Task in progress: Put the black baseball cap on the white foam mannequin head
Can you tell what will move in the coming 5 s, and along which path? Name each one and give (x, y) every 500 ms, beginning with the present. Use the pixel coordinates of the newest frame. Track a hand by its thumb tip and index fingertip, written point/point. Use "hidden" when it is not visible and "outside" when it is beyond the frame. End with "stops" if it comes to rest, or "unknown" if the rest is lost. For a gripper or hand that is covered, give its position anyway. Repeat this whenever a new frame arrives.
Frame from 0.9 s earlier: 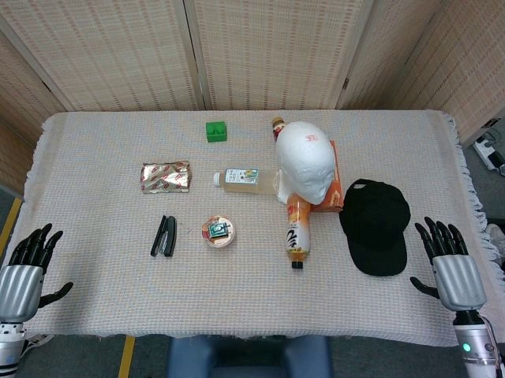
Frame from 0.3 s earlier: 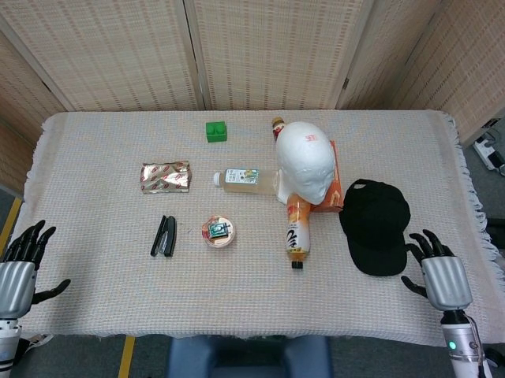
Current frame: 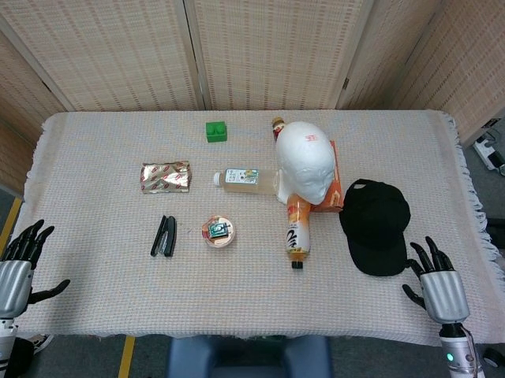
black baseball cap: (376, 226) (376, 226) (376, 226) (376, 226) (375, 225) (374, 223) (378, 217) (397, 192) (411, 161) (389, 120) (310, 116)
left robot hand: (69, 280)/(53, 227) (72, 283)/(56, 228) (68, 284)/(50, 228) (66, 283)/(47, 228) (64, 283)/(44, 228) (60, 281)/(38, 228) (57, 281)/(33, 227) (56, 280)/(31, 226) (55, 278)/(30, 225) (53, 272)/(28, 220) (49, 269)/(22, 218)
right robot hand: (403, 286)/(407, 263) (398, 294)/(398, 275) (392, 283)/(395, 266) (389, 279)/(393, 262) (384, 275)/(390, 255) (383, 270)/(390, 247) (393, 262)/(401, 237) (416, 228)/(423, 213) (425, 190)/(436, 181) (395, 149)/(410, 137) (326, 143)/(338, 132)

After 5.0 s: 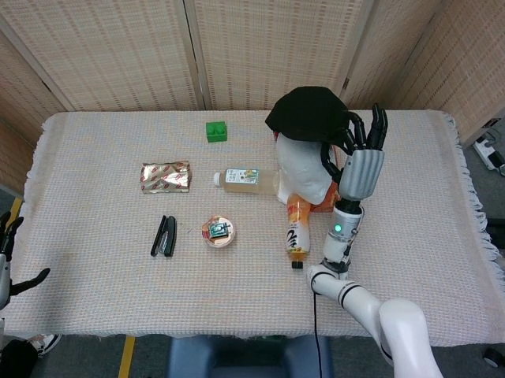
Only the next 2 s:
black baseball cap: (310, 116) (301, 147) (308, 158) (307, 166) (307, 166)
left robot hand: (49, 269)/(22, 218) (49, 272)/(22, 220) (50, 271)/(24, 220) (51, 272)/(27, 220) (55, 274)/(33, 223)
right robot hand: (326, 143)/(338, 132) (310, 185)/(324, 169) (318, 205)/(329, 183) (336, 213)/(351, 165) (378, 236)/(393, 195)

